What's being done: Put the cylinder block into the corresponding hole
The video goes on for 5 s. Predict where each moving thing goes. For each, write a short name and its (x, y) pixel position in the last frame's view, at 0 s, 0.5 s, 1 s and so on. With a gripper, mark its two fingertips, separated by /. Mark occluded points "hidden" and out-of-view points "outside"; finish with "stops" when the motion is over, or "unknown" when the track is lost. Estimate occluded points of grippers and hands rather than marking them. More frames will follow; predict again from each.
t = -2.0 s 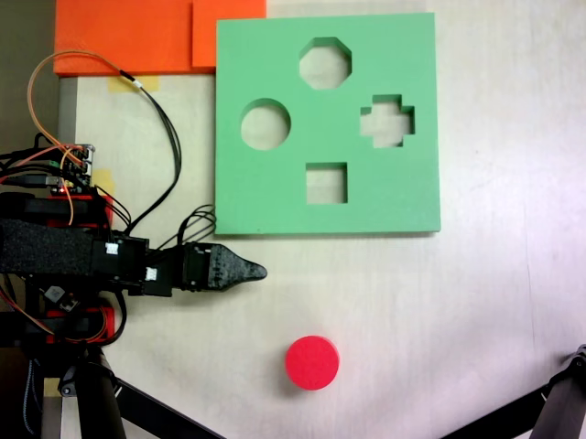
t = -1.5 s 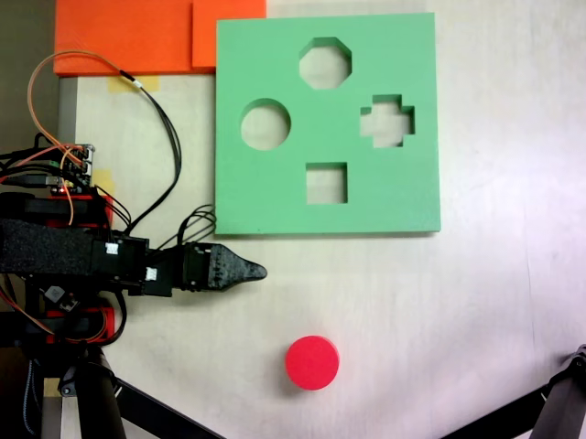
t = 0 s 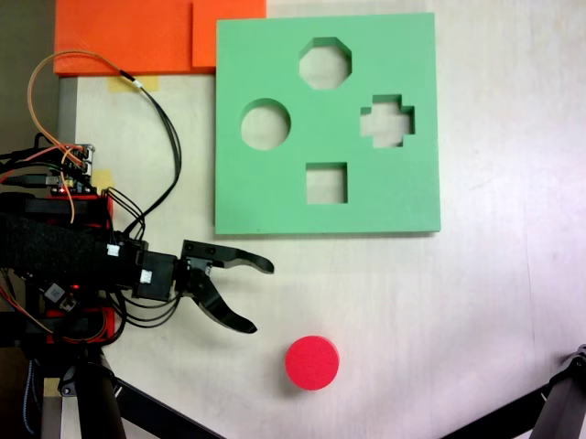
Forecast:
red cylinder block: (312, 362) (312, 362) (312, 362) (312, 362) (315, 362) (331, 366) (367, 382) (367, 382) (368, 383) (392, 386) (402, 388)
gripper: (267, 315)/(263, 279) (262, 338)/(263, 276) (301, 356)/(297, 292) (316, 379)/(316, 313) (323, 399)/(329, 330) (337, 379)/(338, 339) (330, 384)/(333, 328) (354, 401)/(373, 345) (367, 411)/(389, 354) (382, 405)/(397, 360) (377, 411)/(392, 355)

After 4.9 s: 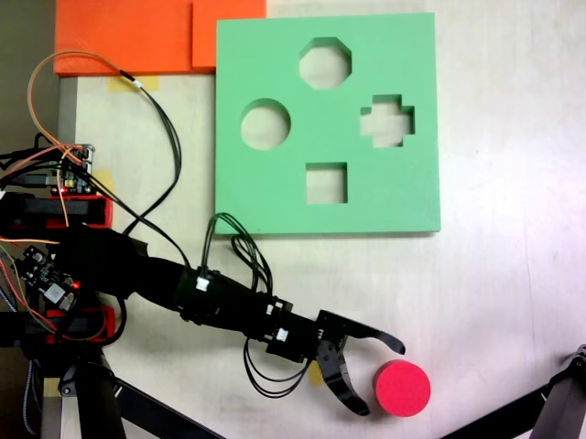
red cylinder block: (402, 388) (402, 388) (404, 388) (411, 386) (404, 374) (362, 344) (320, 256) (279, 145) (262, 107) (267, 113) (266, 104)
gripper: (381, 406)/(396, 358) (395, 423)/(403, 364) (414, 429)/(421, 369) (429, 419)/(433, 373) (420, 407)/(423, 361) (377, 383)/(380, 336) (327, 283)/(331, 241) (298, 140)/(278, 117) (288, 107)/(259, 97) (294, 114)/(261, 108) (293, 101)/(258, 99)

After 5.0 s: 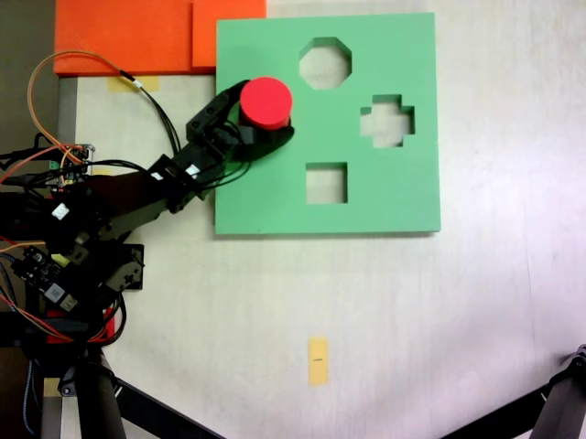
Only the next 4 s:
red cylinder block: (266, 104) (265, 113) (264, 120) stops
gripper: (293, 101)/(258, 99) (297, 104)/(261, 103) (285, 130)/(243, 129) (266, 180)/(239, 167) (312, 251)/(296, 243) (263, 266)/(230, 265) stops

